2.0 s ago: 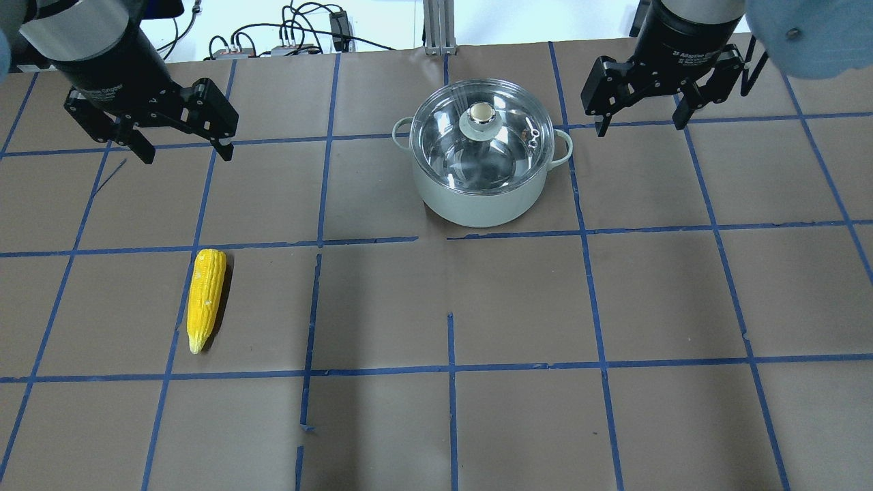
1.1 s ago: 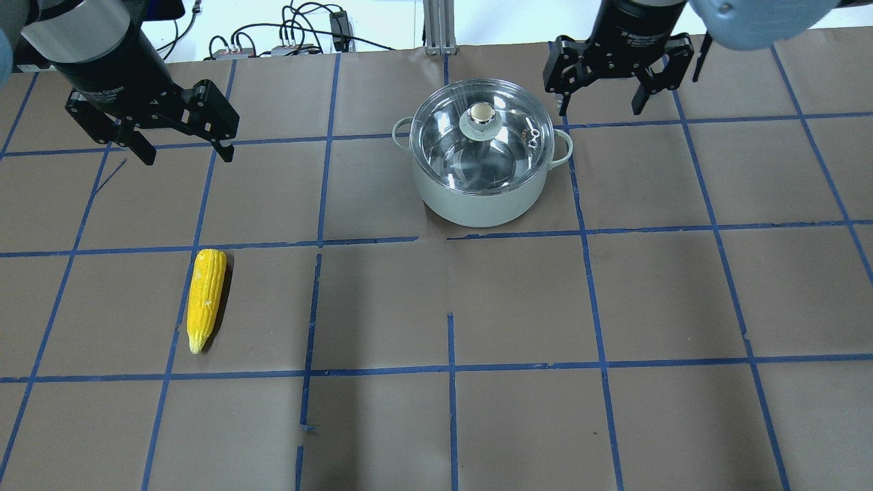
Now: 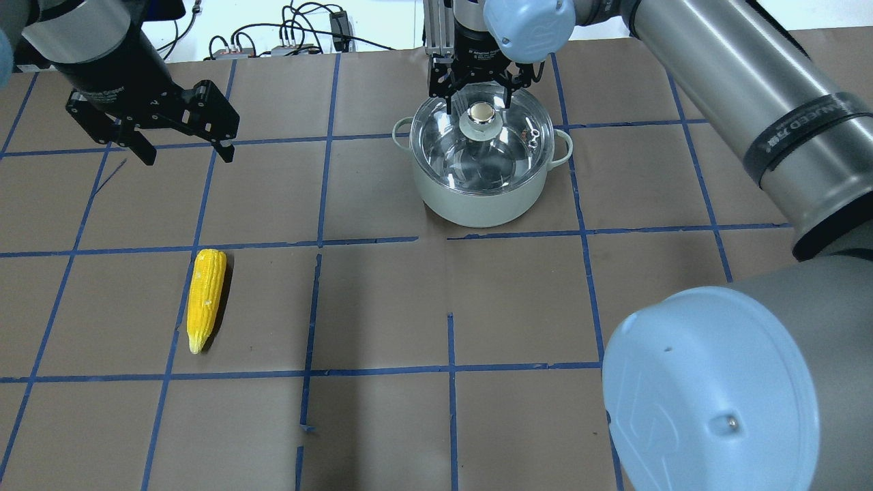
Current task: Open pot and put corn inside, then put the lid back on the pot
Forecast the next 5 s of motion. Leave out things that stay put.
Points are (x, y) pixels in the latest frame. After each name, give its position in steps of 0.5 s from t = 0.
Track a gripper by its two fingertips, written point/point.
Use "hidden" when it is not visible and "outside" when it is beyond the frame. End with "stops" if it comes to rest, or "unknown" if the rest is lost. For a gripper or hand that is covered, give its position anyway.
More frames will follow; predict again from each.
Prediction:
glass pot lid: (482, 135) (482, 135) (482, 134) (499, 136) (551, 148) (603, 160) (636, 167) (635, 166) (636, 166) (636, 166) (645, 163)
yellow corn cob: (206, 299) (206, 299) (206, 299) (206, 299) (206, 299) (206, 299) (206, 299) (206, 299) (205, 298) (204, 294) (219, 250)
robot's left gripper: (156, 159)/(228, 156) (156, 159)/(228, 156) (156, 159)/(228, 156) (156, 159)/(228, 156) (158, 169)/(229, 167) (171, 219)/(231, 219) (174, 252)/(224, 254) (172, 269)/(217, 272) (185, 277)/(226, 276) (197, 274)/(216, 274) (208, 232)/(228, 232)
robot's right gripper: (451, 110)/(505, 106) (452, 120)/(504, 115) (463, 120)/(494, 117) (473, 111)/(502, 108) (542, 93)/(577, 89) (614, 134)/(652, 131) (619, 148)/(656, 146) (619, 147)/(655, 145) (620, 147)/(656, 145) (620, 147)/(656, 145) (630, 144)/(666, 143)

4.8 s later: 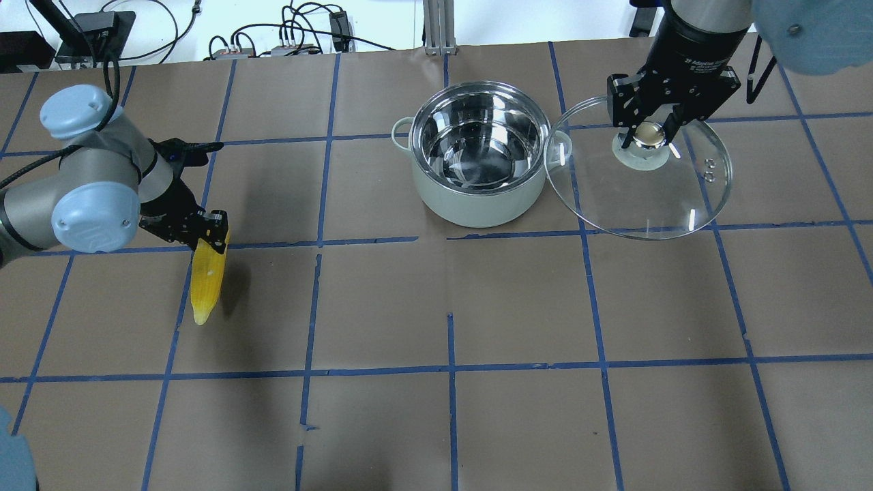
glass pot lid: (638, 164) (660, 162) (674, 160) (690, 157) (703, 157) (704, 157) (650, 147) (569, 125) (496, 121) (472, 132) (475, 134)
yellow corn cob: (207, 271) (247, 201) (338, 141) (420, 110) (455, 123) (487, 147) (494, 150) stops
robot's left gripper: (201, 250)/(221, 250) (237, 176)/(258, 176) (327, 115)/(349, 113) (413, 77)/(430, 74) (443, 98)/(459, 97) (423, 98)/(473, 95) (331, 77)/(386, 74) (215, 116)/(278, 114) (156, 156)/(228, 156) stops
robot's right gripper: (623, 145)/(659, 143) (646, 142)/(682, 141) (661, 139)/(697, 139) (680, 137)/(716, 137) (691, 136)/(727, 137) (692, 137)/(728, 138) (632, 126)/(667, 124) (525, 96)/(557, 91) (461, 106)/(489, 100) (457, 116)/(484, 110) (460, 116)/(487, 110)

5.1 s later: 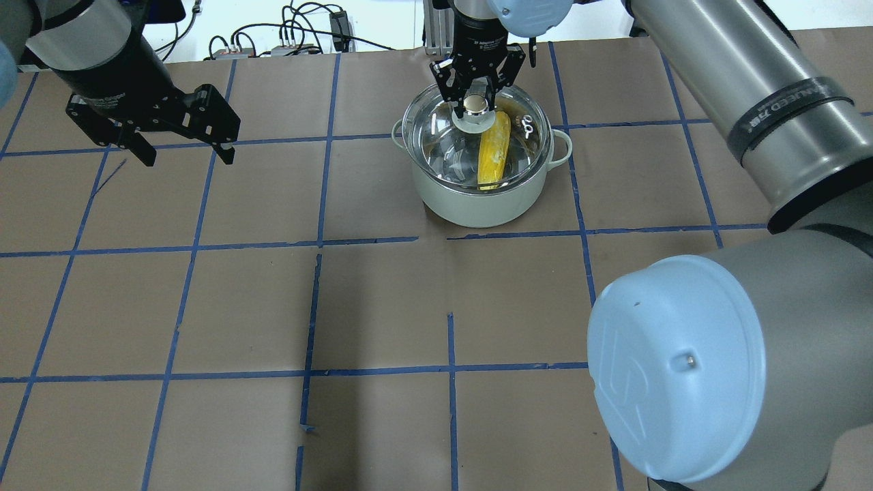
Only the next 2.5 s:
robot's right gripper: (461, 116)/(487, 110) (462, 118)/(489, 112) (466, 118)/(493, 112) (467, 117)/(494, 111) (462, 111)/(506, 100) (485, 92)/(538, 78)

